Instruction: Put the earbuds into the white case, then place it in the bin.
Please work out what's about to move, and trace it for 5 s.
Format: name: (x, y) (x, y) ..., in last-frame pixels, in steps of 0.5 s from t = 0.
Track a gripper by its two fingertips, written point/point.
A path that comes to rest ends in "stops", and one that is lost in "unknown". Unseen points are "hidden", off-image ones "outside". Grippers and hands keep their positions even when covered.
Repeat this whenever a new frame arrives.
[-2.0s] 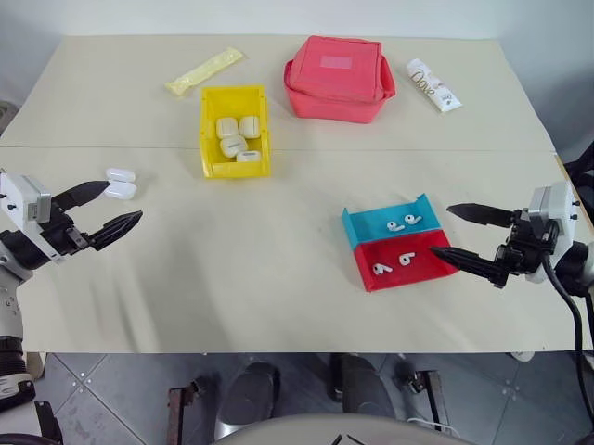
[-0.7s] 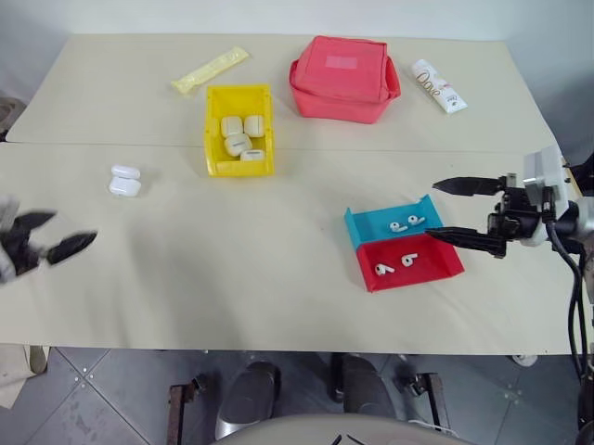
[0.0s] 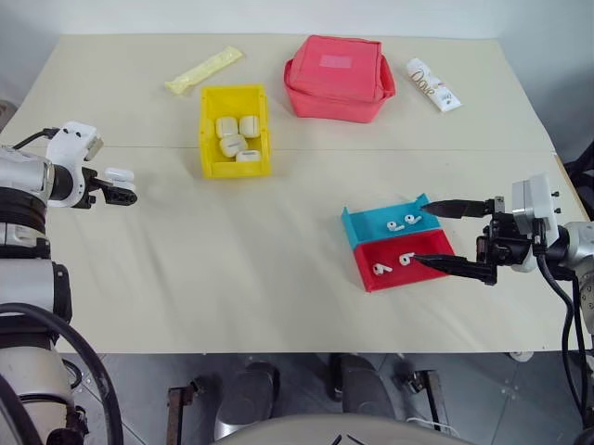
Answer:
white earbud charging case: (121, 184) (122, 184) (122, 183) (129, 178) (149, 151) (232, 190) (283, 221) (299, 235) (313, 247) (314, 251) (314, 255)
left gripper: (126, 187)/(137, 198) (132, 190)/(143, 199) (133, 187)/(144, 194) (137, 180)/(148, 190) (146, 148)/(170, 171) (225, 183)/(249, 212) (276, 210)/(297, 245) (293, 222)/(312, 259) (307, 232)/(324, 272) (307, 236)/(325, 276) (307, 240)/(327, 279)
right gripper: (420, 208)/(412, 257) (421, 210)/(413, 259) (420, 208)/(412, 255) (421, 208)/(413, 255) (428, 206)/(420, 256) (433, 221)/(422, 270) (449, 242)/(431, 290) (474, 268)/(450, 313) (489, 284)/(462, 328) (456, 268)/(441, 306) (424, 255)/(420, 286)

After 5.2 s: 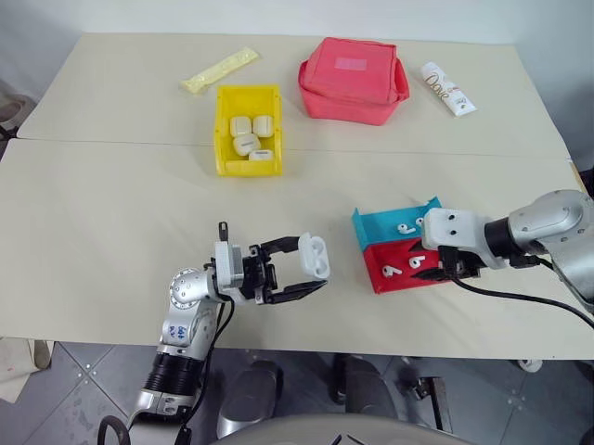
white earbud charging case: (315, 257) (317, 257) (317, 257) (317, 256) (324, 251) (334, 244) (338, 233) (337, 235) (336, 236) (332, 229) (320, 211)
white earbud: (416, 261) (415, 261) (416, 262) (417, 262) (396, 248) (360, 225) (341, 214) (342, 218) (343, 222) (339, 219) (326, 202)
left gripper: (307, 242)/(328, 281) (309, 243)/(330, 282) (310, 242)/(332, 281) (310, 241)/(332, 279) (317, 236)/(338, 276) (329, 228)/(346, 272) (333, 218)/(353, 263) (332, 220)/(350, 264) (331, 222)/(348, 265) (326, 214)/(343, 257) (314, 199)/(332, 239)
right gripper: (408, 249)/(410, 276) (406, 252)/(409, 277) (407, 254)/(409, 272) (408, 256)/(410, 268) (389, 242)/(389, 254) (356, 216)/(353, 231) (338, 204)/(335, 221) (340, 209)/(336, 225) (342, 214)/(338, 229) (355, 200)/(344, 242) (463, 229)/(437, 271)

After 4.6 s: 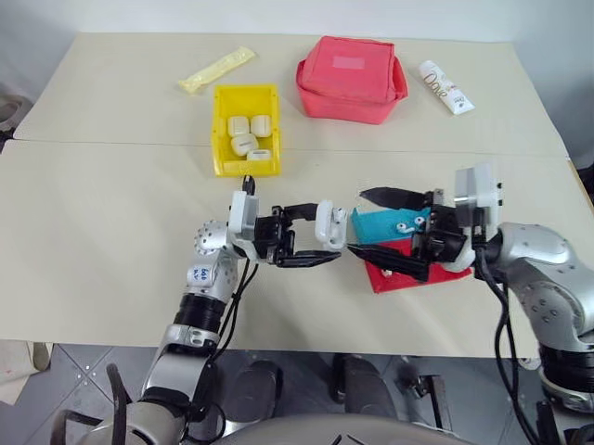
white earbud charging case: (330, 226) (317, 208) (314, 205) (316, 217) (319, 224) (322, 228) (321, 230) (319, 229) (321, 225) (327, 219) (334, 210)
white earbud: (337, 217) (323, 198) (319, 197) (320, 208) (323, 214) (325, 219) (325, 221) (323, 220) (324, 215) (332, 210) (341, 198)
white earbud: (404, 228) (408, 230) (407, 230) (409, 229) (407, 228) (405, 227) (406, 229) (407, 227) (399, 217) (373, 200) (347, 205)
left gripper: (325, 210)/(342, 254) (311, 197)/(329, 235) (307, 195)/(327, 233) (309, 207)/(331, 244) (312, 213)/(336, 249) (314, 218)/(338, 253) (314, 220)/(338, 254) (312, 219)/(336, 253) (313, 215)/(337, 249) (321, 208)/(342, 244) (330, 198)/(349, 236)
right gripper: (359, 194)/(346, 246) (489, 237)/(459, 277) (508, 251)/(475, 291) (444, 223)/(425, 260) (415, 207)/(403, 235) (410, 209)/(398, 230) (408, 215)/(397, 235) (407, 219)/(402, 233) (399, 211)/(395, 223) (375, 193)/(367, 208) (350, 200)/(340, 215)

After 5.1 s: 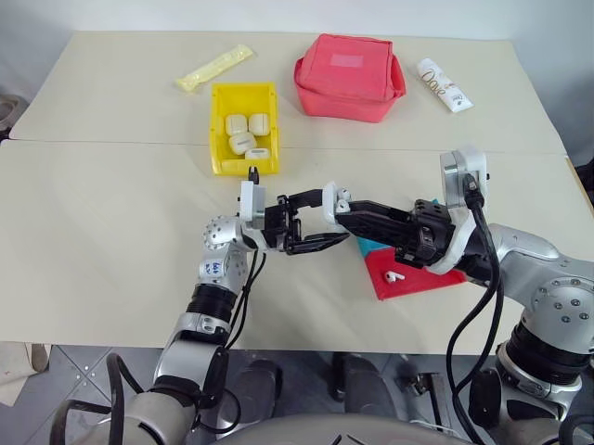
white earbud charging case: (336, 208) (334, 215) (330, 218) (329, 219) (330, 219) (330, 209) (335, 207) (341, 208) (319, 183) (285, 158) (265, 144)
white earbud: (343, 196) (340, 205) (336, 209) (335, 209) (337, 208) (336, 199) hidden hidden hidden hidden hidden
white earbud: (342, 207) (339, 217) (337, 222) (336, 224) (336, 227) (336, 218) hidden hidden hidden hidden hidden
left gripper: (331, 196)/(350, 235) (329, 205)/(346, 241) (325, 209)/(342, 243) (324, 209)/(341, 244) (325, 210)/(341, 245) (326, 198)/(340, 236) (332, 193)/(341, 231) (338, 190)/(343, 227) (317, 167)/(322, 204) (279, 144)/(294, 177) (259, 121)/(280, 156)
right gripper: (345, 203)/(335, 217) (343, 212)/(332, 226) (340, 216)/(330, 231) (336, 215)/(330, 233) (342, 216)/(334, 239) (373, 214)/(360, 238) (360, 196)/(351, 210) (328, 190)/(326, 195) (392, 205)/(388, 215) (426, 203)/(415, 239) (432, 198)/(420, 235)

